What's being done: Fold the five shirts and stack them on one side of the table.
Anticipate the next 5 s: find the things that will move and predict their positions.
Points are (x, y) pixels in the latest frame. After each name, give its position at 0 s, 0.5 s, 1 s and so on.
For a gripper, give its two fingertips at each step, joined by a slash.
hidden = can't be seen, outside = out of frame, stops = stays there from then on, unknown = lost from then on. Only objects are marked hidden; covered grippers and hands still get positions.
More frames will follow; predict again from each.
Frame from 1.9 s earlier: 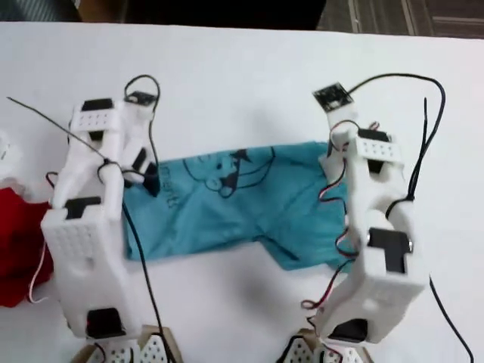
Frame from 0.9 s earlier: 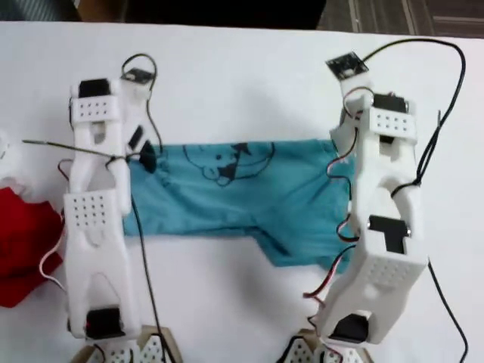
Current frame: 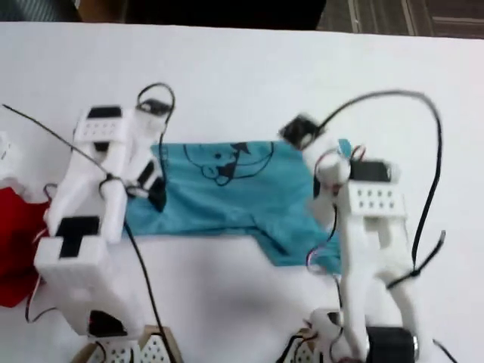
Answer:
left gripper: (161, 212)/(154, 212) (157, 222)/(151, 222) stops
right gripper: (318, 213)/(334, 204) (302, 260)/(317, 248) (295, 240)/(309, 230) (297, 234)/(306, 227) (293, 234)/(299, 229) (276, 245)/(283, 240) (295, 213)/(308, 206) (315, 181)/(332, 172) (322, 177)/(332, 172) (330, 167)/(336, 165) (340, 163)/(350, 159)

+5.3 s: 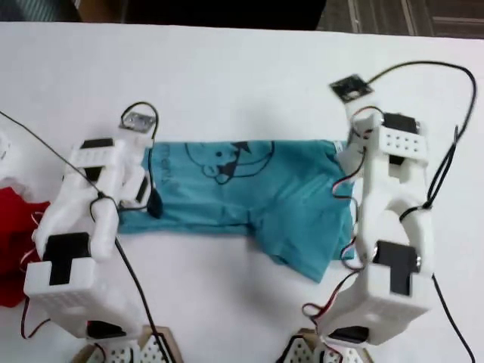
teal printed shirt: (241, 196) (241, 196) (241, 196) (242, 196) (243, 195) (243, 195) (243, 195) (243, 195) (243, 195) (241, 192) (237, 183)
right gripper: (343, 164)/(355, 159) (309, 219)/(326, 206) (311, 226)/(327, 216) (318, 219)/(325, 215) (332, 212)/(340, 208) (317, 237)/(332, 228) (304, 266)/(322, 254) (301, 271)/(317, 261) (298, 267)/(305, 262) (300, 248)/(306, 244) (304, 203)/(309, 199)

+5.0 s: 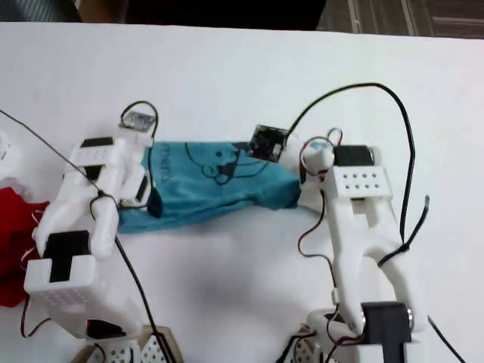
right gripper: (304, 203)/(309, 199) (295, 176)/(300, 171) (295, 159)/(302, 155) (308, 175)/(317, 167) (286, 182)/(299, 171) (263, 154)/(276, 144) (267, 143)/(280, 134) (298, 159)/(310, 150) (317, 178)/(329, 170) (328, 185)/(340, 178) (299, 169)/(312, 160)

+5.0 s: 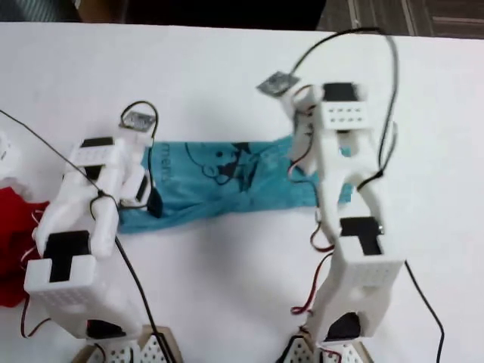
teal printed shirt: (235, 179) (235, 181) (235, 181) (235, 181) (235, 181) (230, 180) (213, 175) (213, 174) (239, 174) (258, 174) (266, 173)
left gripper: (159, 218)/(153, 218) (159, 218)/(153, 218) (159, 218)/(153, 218) (151, 204)/(132, 204) (144, 202)/(113, 202) (137, 201)/(108, 199) (112, 182)/(106, 182) (135, 172)/(128, 171) (201, 170)/(196, 167) (259, 179)/(254, 175) (289, 185)/(285, 180)
right gripper: (299, 169)/(312, 160) (256, 205)/(267, 194) (256, 188)/(268, 177) (305, 182)/(318, 173) (318, 185)/(331, 176) (332, 188)/(345, 178) (336, 188)/(349, 179) (365, 198)/(378, 192) (413, 247)/(424, 249) (416, 281)/(426, 286) (409, 281)/(419, 287)

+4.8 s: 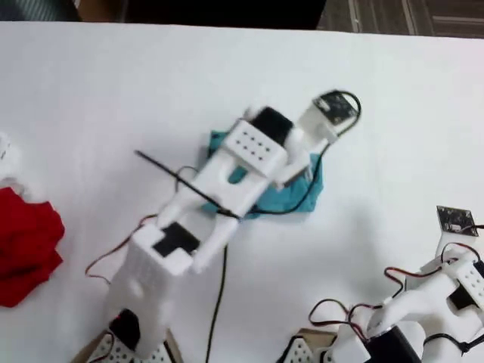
left gripper: (286, 185)/(281, 180) (295, 185)/(290, 181) (299, 194)/(286, 183) (269, 159)/(253, 152) (176, 144)/(156, 144) (123, 154)/(104, 158) stops
right gripper: (409, 281)/(419, 287) (409, 281)/(419, 287) (409, 281)/(419, 287) (400, 276)/(411, 280) (352, 216)/(365, 211) (268, 200)/(281, 188) (285, 176)/(297, 166) (301, 152)/(313, 144) (295, 150)/(308, 141) (292, 159)/(305, 150) (299, 149)/(312, 139)

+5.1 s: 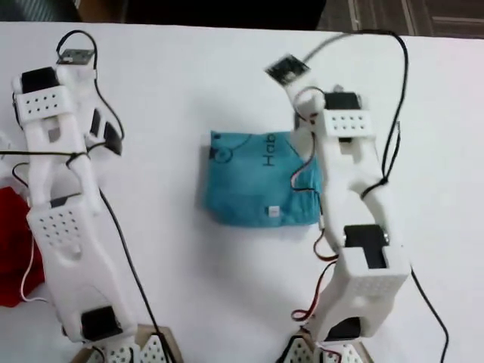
teal printed shirt: (264, 178) (264, 179) (264, 181) (265, 185) (285, 186) (347, 185) (396, 188) (412, 189) stops
left gripper: (120, 155)/(101, 159) (120, 156)/(101, 160) (121, 156)/(101, 160) (121, 156)/(101, 160) (121, 156)/(101, 160) (127, 155)/(107, 158) (133, 159)/(113, 162) (137, 164)/(116, 166) stops
right gripper: (297, 147)/(311, 137) (262, 135)/(283, 116) (259, 169)/(282, 144) (262, 172)/(270, 163) (298, 164)/(305, 159) (367, 176)/(373, 173) (413, 185)/(419, 183) (431, 183)/(443, 183) (409, 167)/(428, 164) (368, 184)/(388, 177) (373, 210)/(392, 204)

